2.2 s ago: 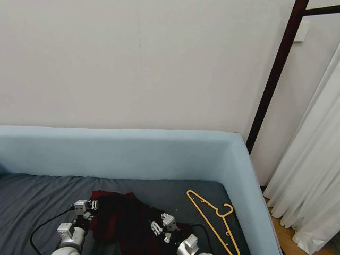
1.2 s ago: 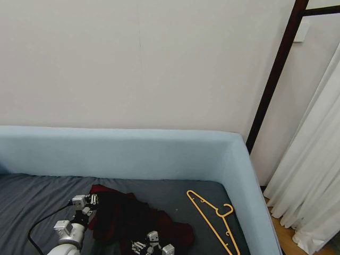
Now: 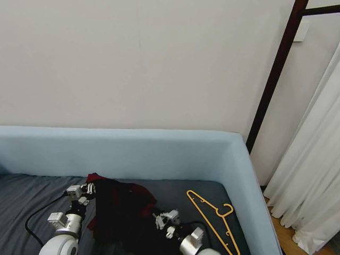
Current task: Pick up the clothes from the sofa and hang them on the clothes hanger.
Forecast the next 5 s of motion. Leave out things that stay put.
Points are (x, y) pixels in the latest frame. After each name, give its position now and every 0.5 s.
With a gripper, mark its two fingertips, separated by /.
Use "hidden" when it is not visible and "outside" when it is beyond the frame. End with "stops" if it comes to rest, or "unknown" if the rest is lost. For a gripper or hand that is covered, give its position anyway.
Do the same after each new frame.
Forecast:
dark red shirt: (132, 219) (141, 189) (152, 152) (154, 188) (157, 224) (161, 222) (164, 227) (162, 228) (160, 227) stops
robot's left gripper: (93, 174)/(93, 174) (95, 132)/(95, 132) (76, 77)/(77, 77) (85, 99)/(85, 99) (132, 174)/(132, 174) (124, 178)/(125, 178) (136, 184)/(136, 184) (135, 185)/(135, 185) (131, 182)/(132, 182) stops
robot's right gripper: (151, 208)/(151, 209) (184, 148)/(184, 148) (215, 87)/(215, 87) (219, 109)/(218, 109) (180, 183)/(180, 183) (195, 189)/(195, 189) (190, 192)/(187, 193) (221, 206)/(208, 211) (227, 217)/(211, 220) (233, 222)/(218, 225) (230, 226)/(223, 227)

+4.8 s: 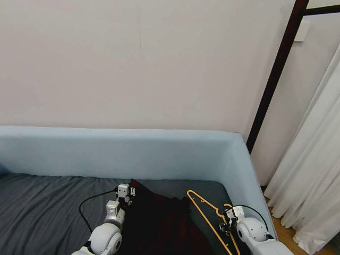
dark red shirt: (160, 227) (158, 226) (155, 224) (153, 223) (154, 223) (154, 222) (152, 219) (150, 215) (154, 213) (149, 216) (147, 216)
yellow plastic hanger: (215, 222) (205, 217) (194, 213) (182, 210) (170, 214) (170, 208) (169, 195) (168, 182) (171, 174) (170, 176) (168, 176)
robot's left gripper: (133, 181)/(133, 181) (133, 181)/(133, 181) (129, 179)/(129, 179) (124, 171)/(124, 171) (130, 173)/(130, 173) (133, 173)/(134, 173) (144, 179)/(144, 179) (152, 186)/(152, 186) (148, 180)/(148, 180) (155, 175)/(155, 175) (157, 175)/(158, 175)
robot's right gripper: (231, 224)/(221, 226) (227, 227)/(226, 227) (221, 207)/(221, 207) (200, 216)/(200, 216) (189, 217)/(188, 218) (188, 214)/(188, 215) (193, 204)/(192, 204) (189, 184)/(188, 185) (193, 176)/(192, 176) (190, 174)/(189, 175) (191, 181)/(190, 182)

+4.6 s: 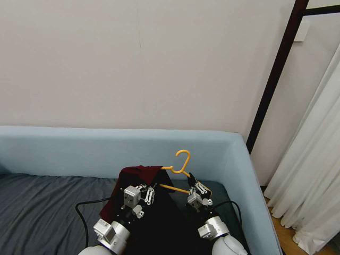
dark red shirt: (148, 217) (146, 216) (145, 215) (144, 208) (147, 207) (147, 211) (141, 217) (137, 220) (136, 222) stops
yellow plastic hanger: (169, 177) (168, 176) (167, 174) (167, 161) (168, 158) (165, 166) (157, 173) (151, 177) (147, 180) (145, 181) (143, 179)
robot's left gripper: (156, 176)/(157, 176) (158, 178)/(159, 178) (163, 186)/(164, 186) (161, 181)/(166, 183) (132, 176)/(149, 184) (131, 175)/(151, 199) (117, 157)/(131, 175) (111, 170)/(117, 190) (107, 177)/(112, 195) (116, 188)/(119, 198) (117, 193)/(117, 194)
robot's right gripper: (190, 176)/(189, 177) (190, 181)/(189, 182) (187, 172)/(187, 172) (187, 164)/(187, 165) (192, 155)/(191, 155) (191, 161)/(190, 162) (178, 170)/(177, 170) (173, 172)/(172, 173) (169, 174)/(168, 174) (167, 174)/(166, 175) (166, 174)/(165, 174)

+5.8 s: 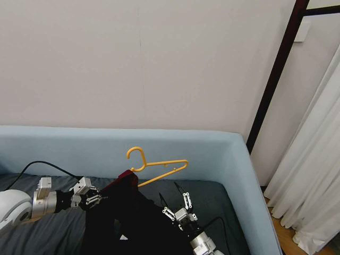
dark red shirt: (131, 222) (130, 223) (130, 224) (130, 224) (131, 224) (133, 224) (135, 223) (148, 222) (148, 217) (145, 210) (142, 204)
yellow plastic hanger: (140, 175) (139, 177) (138, 179) (136, 178) (135, 178) (134, 178) (132, 177) (129, 181) (128, 184) (133, 188) (134, 174)
robot's left gripper: (115, 192)/(115, 193) (112, 195)/(112, 195) (111, 196)/(111, 196) (110, 194)/(110, 195) (109, 194)/(109, 194) (110, 194)/(110, 195) (107, 194)/(107, 195) (103, 198)/(103, 199) (98, 201)/(98, 202) (105, 202)/(105, 202) (106, 190)/(106, 190)
robot's right gripper: (173, 182)/(160, 192) (187, 215)/(171, 223) (192, 216)/(177, 225) (189, 216)/(178, 224) (184, 220)/(176, 225) (176, 221)/(175, 222) (180, 205)/(180, 206) (187, 182)/(187, 182) (202, 164)/(202, 164) (187, 146)/(187, 146) (178, 146)/(177, 146)

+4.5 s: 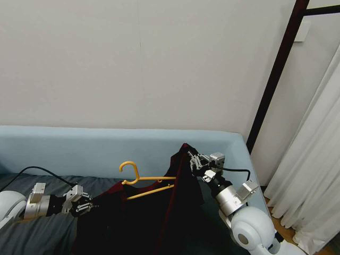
dark red shirt: (145, 210) (142, 204) (143, 197) (147, 189) (144, 188) (143, 189) (147, 195) (148, 199) (147, 200) (148, 198) (152, 196)
yellow plastic hanger: (133, 188) (134, 174) (139, 154) (139, 146) (137, 144) (136, 144) (142, 152) (146, 158) (146, 159) (147, 157) (150, 155)
robot's left gripper: (105, 202)/(105, 202) (106, 190)/(106, 190) (115, 171)/(115, 172) (117, 165)/(117, 165) (114, 164)/(114, 164) (113, 163)/(113, 164) (116, 172)/(116, 172) (119, 178)/(119, 178) (119, 177)/(119, 177) (118, 176)/(118, 176) (124, 172)/(124, 172)
robot's right gripper: (187, 146)/(187, 146) (178, 146)/(177, 146) (159, 188)/(159, 188) (153, 204)/(148, 215) (166, 196)/(156, 222) (181, 187)/(167, 208) (190, 161)/(172, 165) (180, 152)/(168, 157) (177, 152)/(174, 154) (173, 148)/(173, 148) (162, 164)/(162, 164)

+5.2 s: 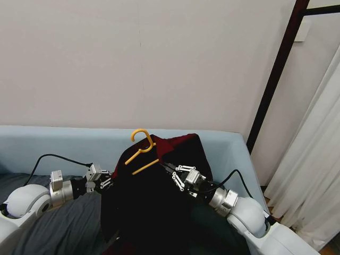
dark red shirt: (153, 196) (149, 196) (144, 197) (149, 200) (153, 204) (158, 208) (158, 210) (158, 209) (158, 207) (158, 206) (158, 197)
yellow plastic hanger: (151, 154) (144, 154) (140, 155) (146, 160) (152, 166) (158, 171) (160, 174) (160, 173) (160, 170) (160, 168) (163, 152)
robot's left gripper: (125, 173)/(125, 173) (121, 171)/(122, 172) (114, 171)/(114, 172) (112, 178)/(113, 178) (122, 180)/(122, 181) (131, 178)/(131, 179) (133, 176)/(133, 176) (134, 174)/(134, 174) (137, 168)/(137, 178) (133, 158)/(130, 180) (105, 131)/(113, 148)
robot's right gripper: (161, 163)/(161, 164) (164, 173)/(159, 181) (182, 158)/(169, 176) (194, 144)/(183, 162) (186, 151)/(181, 171) (187, 166)/(184, 180) (186, 178)/(186, 182) (185, 178)/(185, 180) (184, 179)/(184, 181) (184, 175)/(184, 176) (192, 166)/(192, 167)

